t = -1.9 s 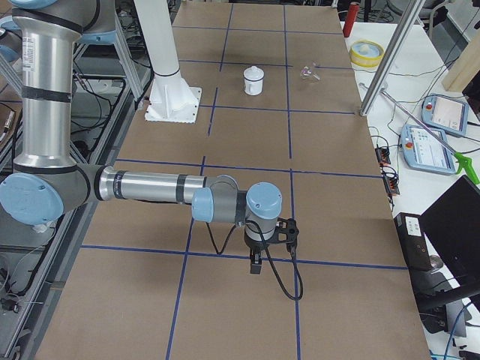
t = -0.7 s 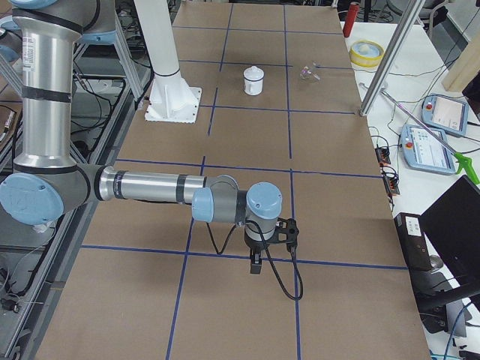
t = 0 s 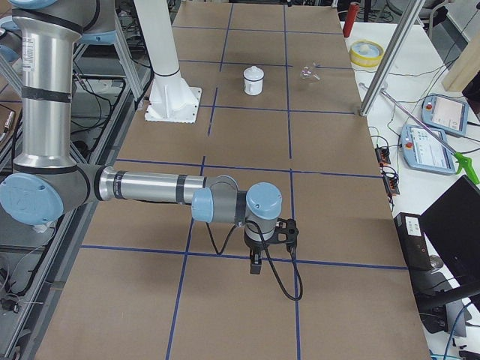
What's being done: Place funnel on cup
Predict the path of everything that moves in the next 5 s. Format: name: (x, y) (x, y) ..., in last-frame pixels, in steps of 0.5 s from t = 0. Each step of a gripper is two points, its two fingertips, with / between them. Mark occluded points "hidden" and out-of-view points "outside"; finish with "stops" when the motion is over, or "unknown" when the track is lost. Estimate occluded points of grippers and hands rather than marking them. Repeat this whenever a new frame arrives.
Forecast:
robot's left gripper: (290, 7)/(287, 10) (273, 44)/(275, 48) (257, 63)/(259, 71) (252, 66)/(255, 75) stops

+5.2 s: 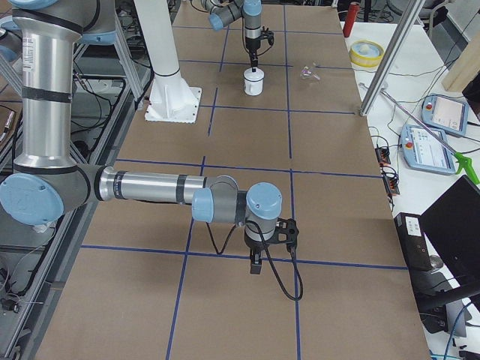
white cup lid with knob: (253, 73) (255, 71) (256, 67) (257, 61) (258, 55) (256, 59) (255, 63) (253, 67) stops
robot's left gripper: (251, 70)/(252, 74) (251, 70)/(252, 74) (258, 55)/(259, 58) (253, 34)/(252, 37) (255, 49)/(255, 52) (252, 62)/(252, 65) (251, 64)/(250, 67) (250, 65)/(250, 68) (251, 61)/(251, 68) (269, 49)/(275, 53) (288, 62)/(299, 58)

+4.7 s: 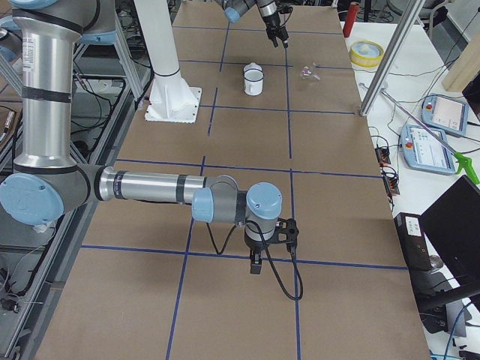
clear funnel: (309, 73) (309, 73) (309, 73) (310, 73) (312, 72) (314, 69) (305, 61) (286, 56) (267, 51) (253, 56) (250, 66)
robot's left gripper: (275, 51)/(284, 51) (293, 66)/(304, 61) (300, 71)/(311, 64) (307, 68)/(318, 61) (313, 67)/(317, 64) (317, 62)/(317, 62) (312, 52)/(312, 51) (296, 39)/(296, 39) (274, 44)/(274, 44) (260, 63)/(261, 64) (258, 72)/(258, 73)

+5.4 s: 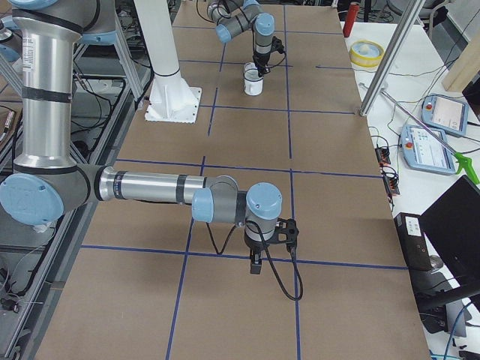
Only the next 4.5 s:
robot's left gripper: (258, 78)/(258, 79) (257, 80)/(257, 80) (256, 78)/(258, 82) (254, 66)/(261, 76) (268, 33)/(271, 42) (287, 1)/(285, 10) outside outside stops

